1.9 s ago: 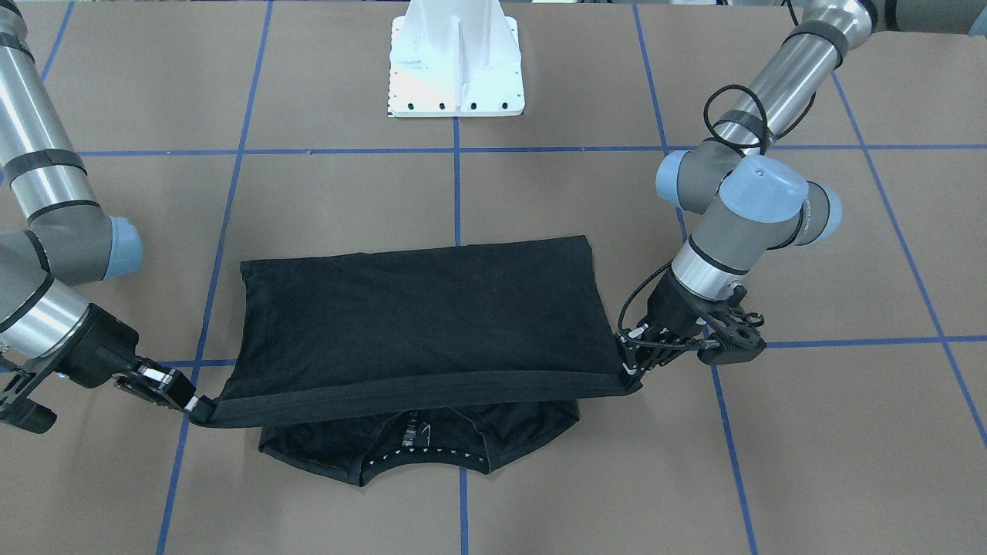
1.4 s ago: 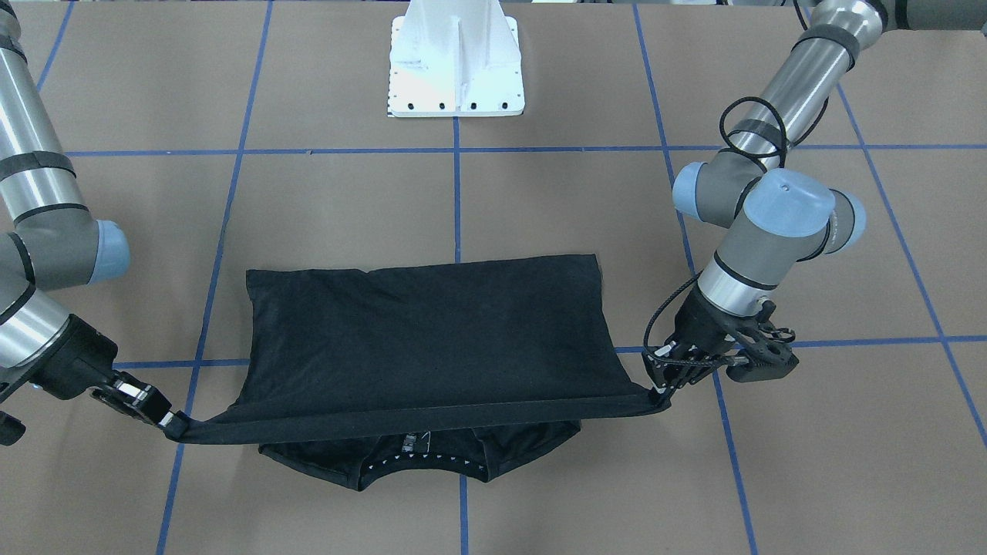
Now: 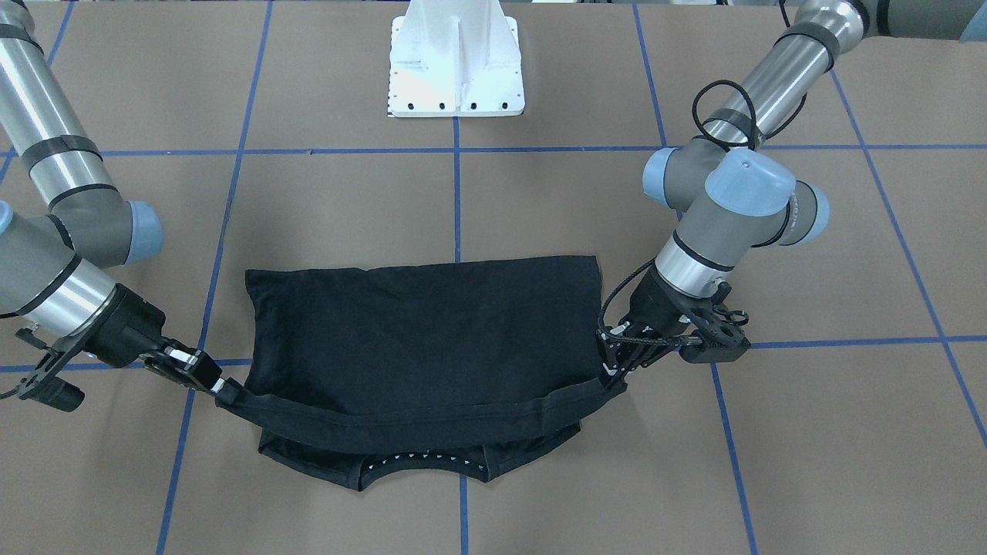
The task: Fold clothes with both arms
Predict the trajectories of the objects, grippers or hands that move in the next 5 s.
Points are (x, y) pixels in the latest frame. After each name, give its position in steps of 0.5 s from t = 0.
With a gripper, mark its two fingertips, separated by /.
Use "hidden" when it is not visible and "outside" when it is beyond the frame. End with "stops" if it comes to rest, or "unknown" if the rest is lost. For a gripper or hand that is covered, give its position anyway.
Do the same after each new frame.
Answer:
black T-shirt: (424, 364) (424, 365) (424, 365) (424, 365) (424, 365) (424, 365) (424, 365) (424, 365) (424, 354) (425, 314) (427, 276)
robot's left gripper: (607, 386)/(604, 386) (636, 381)/(591, 383) (644, 381)/(594, 381) (646, 374)/(596, 374) stops
robot's right gripper: (235, 398)/(234, 398) (238, 405)/(217, 400) (260, 364)/(229, 350) (289, 324)/(254, 307) (268, 321)/(232, 306) (274, 304)/(237, 292) (282, 296)/(245, 284) (278, 289)/(250, 281) (276, 261)/(276, 261) (303, 199)/(302, 199) (374, 89)/(373, 90)

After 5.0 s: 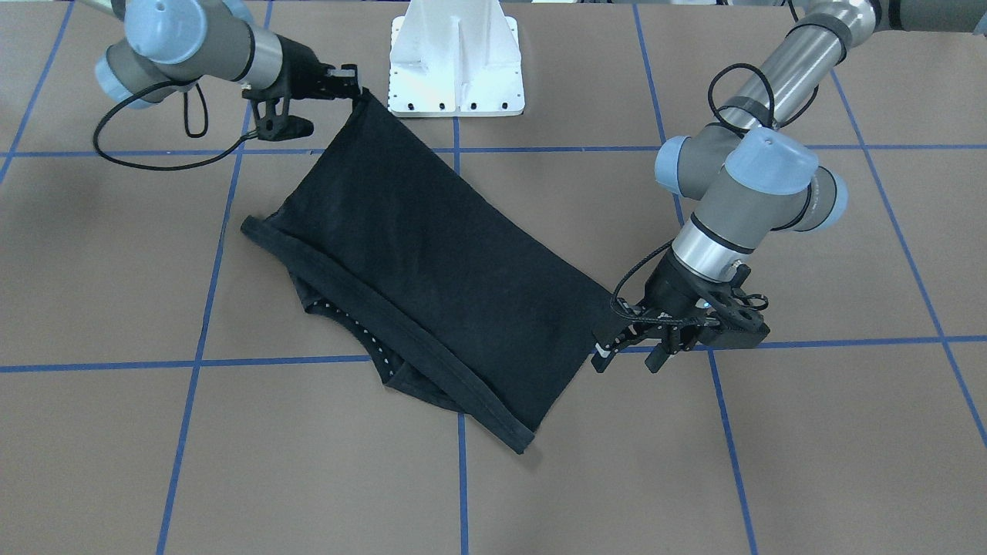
black T-shirt: (426, 277) (436, 261) (446, 247) (446, 247) (446, 247) (446, 247) (446, 247) (446, 247) (446, 247) (449, 254) (458, 271)
robot's left gripper: (647, 371)/(597, 370) (648, 369)/(598, 368) (648, 366)/(598, 365) (651, 356)/(603, 356) (636, 335)/(589, 336) (628, 315)/(582, 318) (619, 307)/(576, 310) (613, 308)/(579, 310) (594, 309)/(591, 309) (589, 308)/(587, 308) (603, 351)/(601, 351)
robot's right gripper: (368, 96)/(367, 97) (414, 41)/(412, 41) (432, 33)/(398, 44) (419, 81)/(378, 94) (397, 125)/(358, 137) (391, 137)/(352, 148) (384, 143)/(346, 154) (379, 145)/(342, 156) (375, 147)/(338, 158) (366, 151)/(328, 161) (352, 158)/(316, 167)

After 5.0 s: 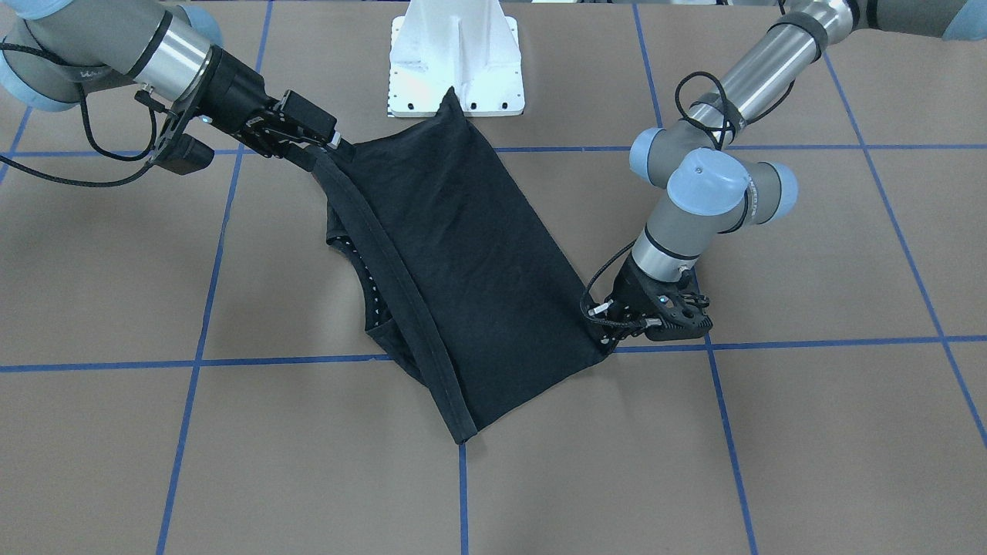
black T-shirt: (456, 268) (473, 296) (476, 319) (477, 328) stops
robot's left gripper: (601, 346)/(599, 346) (620, 397)/(618, 397) (605, 437)/(603, 437) (590, 465)/(588, 465) (576, 479)/(574, 479) (587, 481)/(564, 484) (624, 490)/(566, 497) (672, 469)/(617, 473) (694, 416)/(644, 414) (703, 370)/(655, 362) (703, 367)/(656, 358)
robot's right gripper: (353, 157)/(316, 166) (346, 162)/(310, 170) (342, 163)/(307, 171) (338, 165)/(303, 173) (337, 166)/(302, 174) (336, 166)/(300, 174) (335, 165)/(300, 174) (331, 185)/(294, 194) (371, 212)/(319, 221) (391, 226)/(330, 238) (419, 233)/(363, 243)

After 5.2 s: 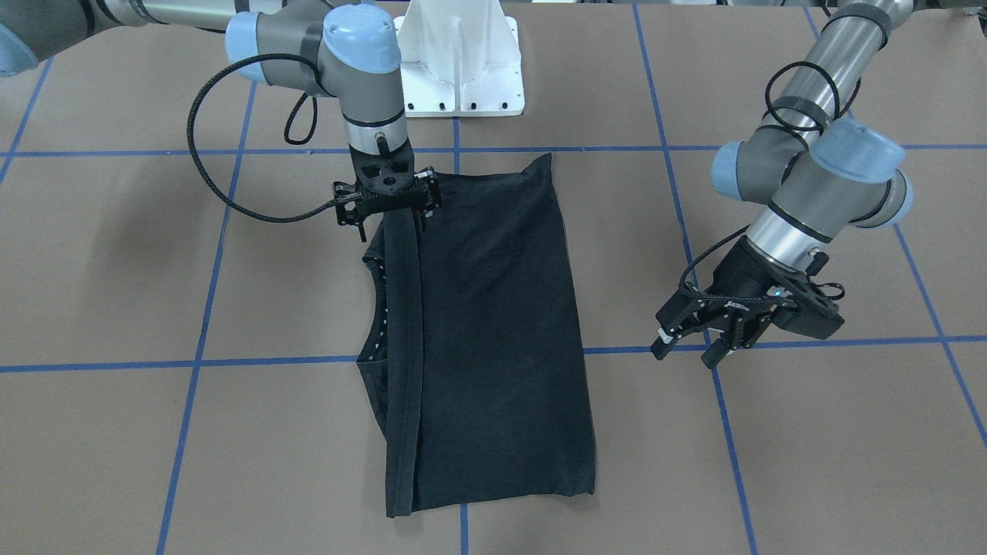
robot's left gripper: (703, 366)/(655, 358) (699, 367)/(652, 357) (697, 367)/(649, 358) (696, 367)/(648, 358) (694, 367)/(647, 358) (680, 362)/(633, 353) (674, 360)/(627, 350) stops
robot's right gripper: (419, 225)/(366, 236) (416, 220)/(364, 229) (415, 223)/(364, 232) (413, 225)/(364, 233) (408, 226)/(358, 234) (386, 229)/(334, 237) (357, 226)/(303, 232) (351, 220)/(296, 226) (382, 208)/(329, 216) (391, 204)/(340, 212) (397, 216)/(348, 223)

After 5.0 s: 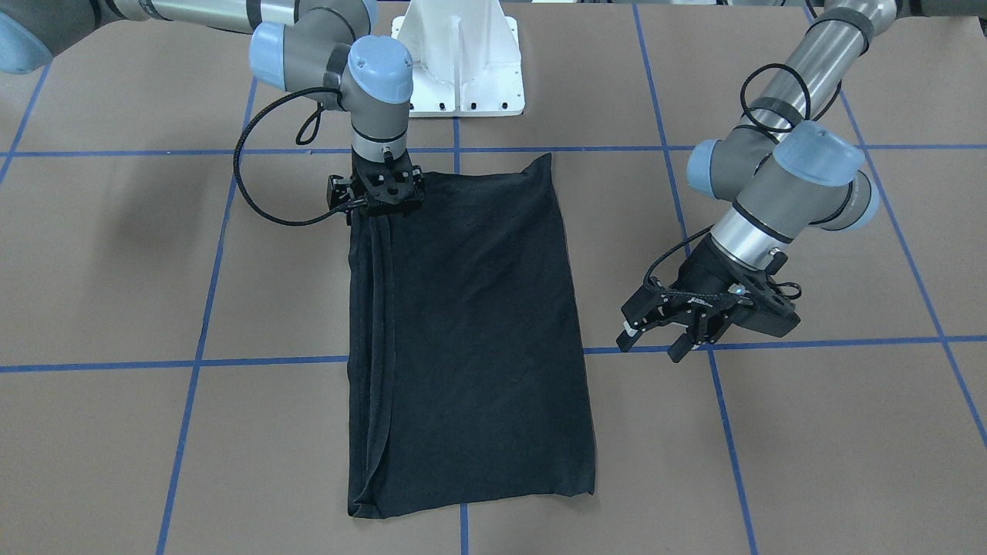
robot's right gripper: (398, 215)/(349, 222) (388, 218)/(337, 226) (376, 220)/(325, 228) (366, 226)/(314, 234) (358, 232)/(305, 240) (384, 219)/(332, 230) (384, 218)/(334, 229) (378, 221)/(328, 232) (367, 230)/(315, 239) (363, 231)/(310, 241) (382, 215)/(331, 228)

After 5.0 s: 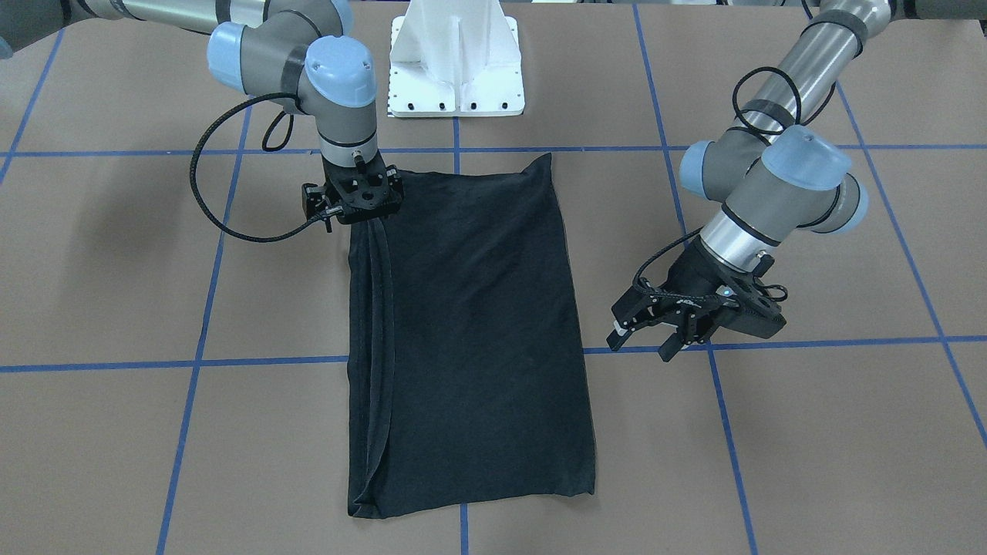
robot's right gripper: (381, 216)/(330, 229) (383, 208)/(333, 221) (376, 207)/(327, 220) (369, 210)/(320, 223) (349, 221)/(299, 232) (339, 226)/(287, 236) (367, 224)/(315, 237) (389, 236)/(339, 250) (375, 234)/(325, 249) (368, 233)/(318, 248) (357, 240)/(305, 254)

